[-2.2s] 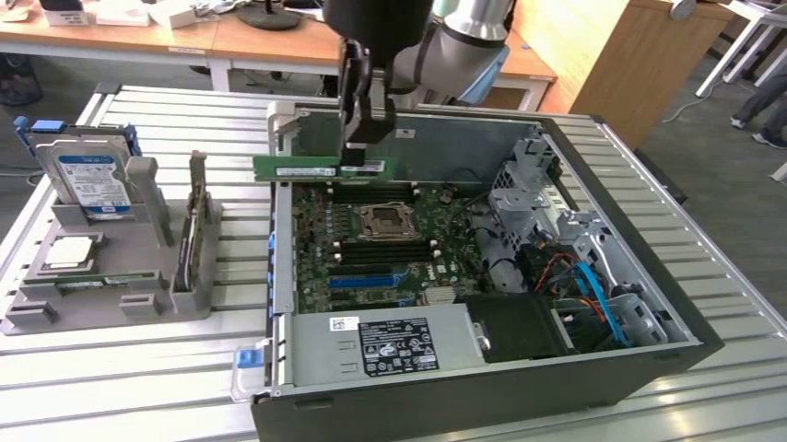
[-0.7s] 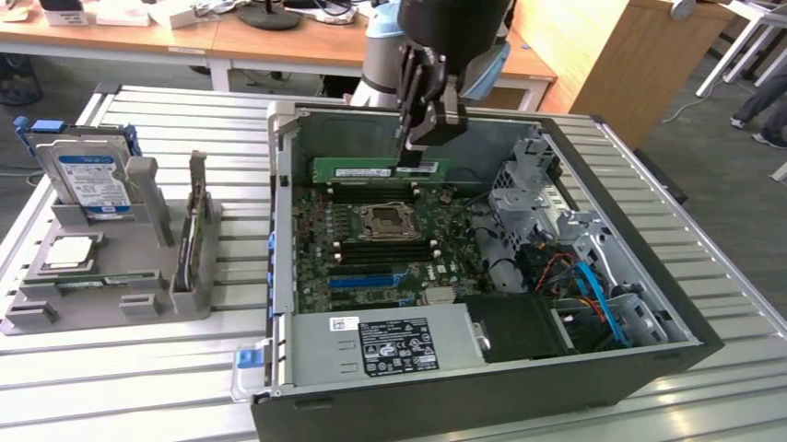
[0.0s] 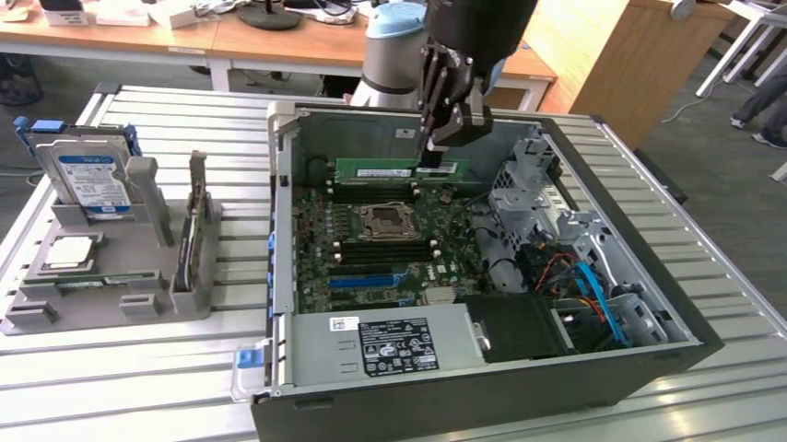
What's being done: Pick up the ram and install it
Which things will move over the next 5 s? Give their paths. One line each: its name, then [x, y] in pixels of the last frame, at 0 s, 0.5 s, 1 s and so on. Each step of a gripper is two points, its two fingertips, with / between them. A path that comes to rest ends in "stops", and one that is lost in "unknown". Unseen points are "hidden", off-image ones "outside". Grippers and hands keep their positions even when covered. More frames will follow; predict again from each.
green RAM stick: [402, 171] [416, 171] [423, 171] [422, 170] [421, 169] [419, 165] [418, 161] [416, 158] [416, 156] [415, 152] [413, 149]
black robot gripper: [429, 167]/[429, 162] [442, 168]/[442, 163] [449, 168]/[449, 163] [449, 167]/[449, 162] [448, 165]/[448, 160] [445, 162]/[445, 157] [443, 159]/[443, 155] [442, 157]/[442, 152] [440, 153]/[440, 149] [439, 150]/[439, 145] [437, 146]/[437, 142]

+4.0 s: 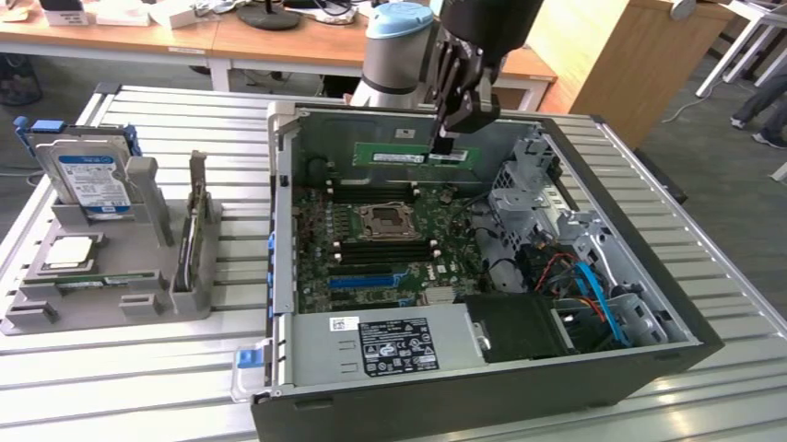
green RAM stick: [416, 156] [415, 152] [413, 149] [412, 145] [411, 141] [410, 140] [410, 140] [409, 142] [407, 146] [406, 149] [405, 153]
black robot gripper: [440, 153]/[440, 149] [439, 150]/[439, 145] [437, 146]/[437, 142] [436, 143]/[436, 139] [435, 139]/[435, 135] [433, 138]/[433, 134] [432, 138]/[432, 135] [431, 140]/[431, 137] [430, 145]/[430, 141] [430, 148]/[430, 144] [428, 152]/[428, 148]

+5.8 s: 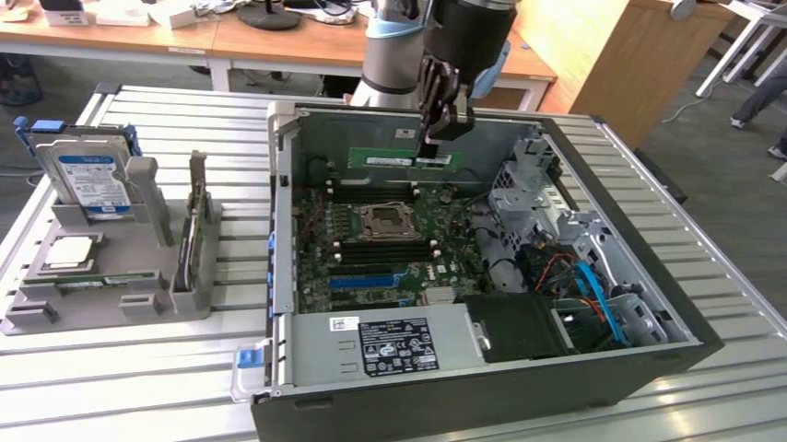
green RAM stick: [403, 160] [403, 163] [402, 166] [402, 167] [405, 168] [407, 169] [407, 170] [407, 171] [407, 173] [405, 179] [405, 185]
black robot gripper: [425, 158]/[425, 155] [425, 161]/[425, 158] [425, 165]/[425, 161] [424, 166]/[424, 162] [428, 166]/[428, 162] [430, 166]/[430, 163] [430, 168]/[430, 164] [429, 169]/[429, 166] [429, 172]/[429, 168] [427, 178]/[427, 174] [425, 183]/[425, 179]

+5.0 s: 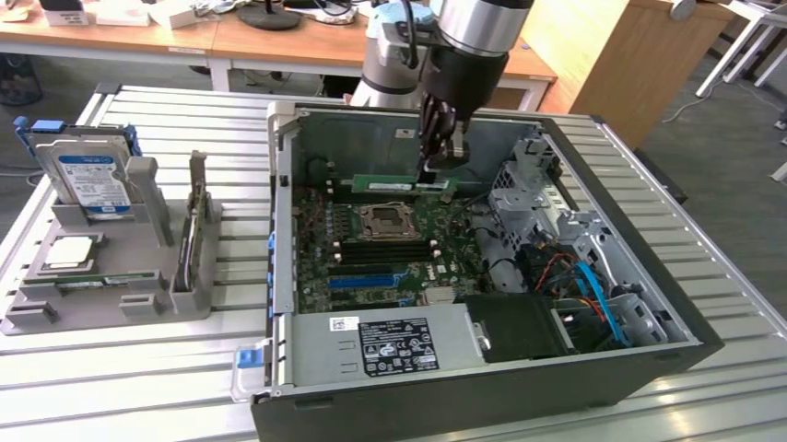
green RAM stick: [405, 185] [403, 190] [402, 194] [401, 197] [400, 200] [399, 203] [398, 205] [398, 207] [398, 209] stops
black robot gripper: [425, 183]/[425, 179] [424, 188]/[424, 185] [423, 193]/[423, 189] [422, 196]/[422, 192] [421, 199]/[421, 195] [420, 201]/[420, 198] [419, 204]/[419, 201] [418, 206]/[418, 202] [417, 208]/[417, 204] stops

